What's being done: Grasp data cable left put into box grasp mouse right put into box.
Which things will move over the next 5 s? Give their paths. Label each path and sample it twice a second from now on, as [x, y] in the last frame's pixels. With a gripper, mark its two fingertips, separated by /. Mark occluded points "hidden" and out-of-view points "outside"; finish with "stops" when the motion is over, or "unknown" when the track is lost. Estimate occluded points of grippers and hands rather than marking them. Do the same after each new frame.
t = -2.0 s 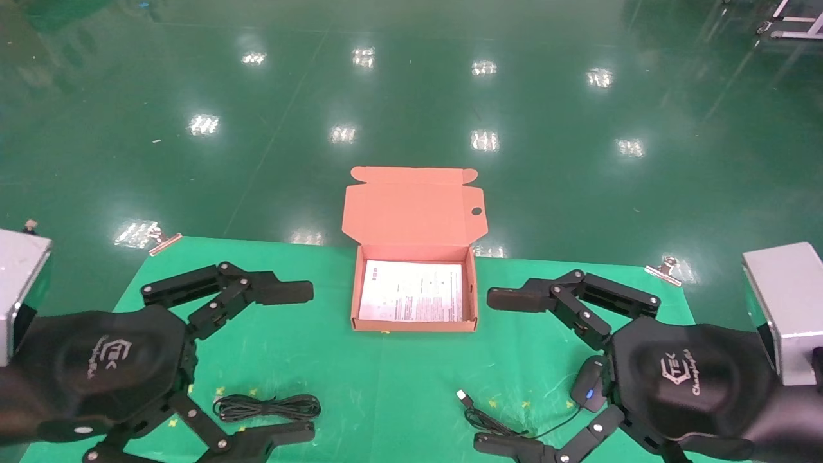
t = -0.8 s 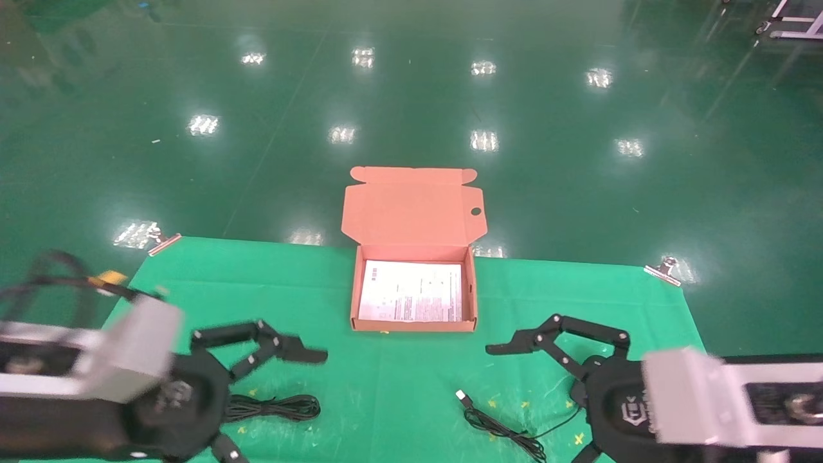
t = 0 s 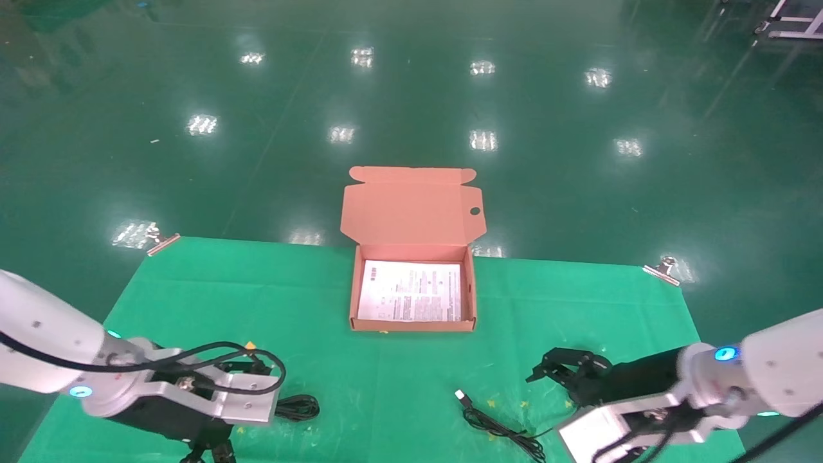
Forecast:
black coiled data cable: [266, 408] [266, 408] [266, 408] [266, 408] [267, 409] [271, 417] [270, 420] [257, 365] [238, 271] [282, 155] [283, 120]
black wired mouse: [593, 382] [593, 382] [593, 382] [593, 382] [593, 382] [593, 382] [593, 382] [587, 356] [577, 313] [447, 181] [432, 173]
robot's left gripper: outside/[276, 414] [266, 457]/[274, 401] [271, 449]/[271, 398] [266, 449]/[265, 400] [267, 446]/[266, 403] [270, 439]/[269, 413] [270, 431]/[270, 422] [255, 401]/[256, 395] [240, 283]/[240, 277] [273, 160]/[272, 154] [273, 131]/[272, 124]
robot's right gripper: [568, 453]/[535, 394] [546, 458]/[526, 400] [516, 462]/[506, 406] outside/[511, 412] outside/[511, 416] [515, 456]/[510, 424] [512, 445]/[510, 434] [531, 405]/[531, 400] [549, 248]/[551, 243] [465, 103]/[466, 97] [427, 69]/[428, 63]

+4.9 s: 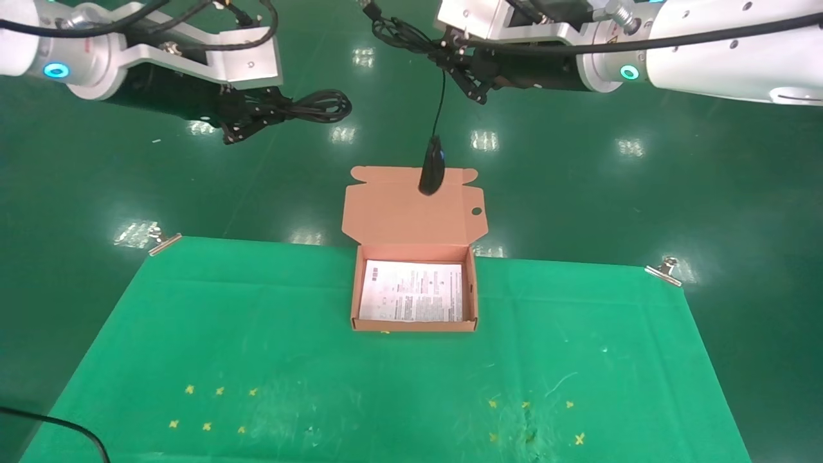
black coiled data cable: [292, 111] [246, 157] [242, 160] [240, 162] [246, 165] [287, 190] [376, 239] [411, 266] [414, 275] [416, 284] [417, 285]
black wired mouse: [432, 166] [430, 199] [401, 245] [383, 290] [396, 305] [398, 309] [404, 309] stops
robot's left gripper: [277, 126]/[277, 120] [240, 161]/[239, 155] [229, 170]/[228, 163] [228, 170]/[228, 164] [230, 171]/[229, 165] [278, 197]/[278, 191] [370, 235]/[371, 230] [399, 263]/[400, 258] [408, 265]/[409, 260] [408, 261]/[409, 252] [388, 187]/[387, 161]
robot's right gripper: [430, 65]/[432, 59] [412, 111]/[413, 106] [380, 175]/[381, 170] [377, 229]/[379, 225] [399, 258]/[401, 254] [409, 257]/[412, 250] [480, 230]/[491, 209] [532, 207]/[555, 166] [548, 209]/[577, 157] [549, 206]/[577, 154] [556, 178]/[583, 122]

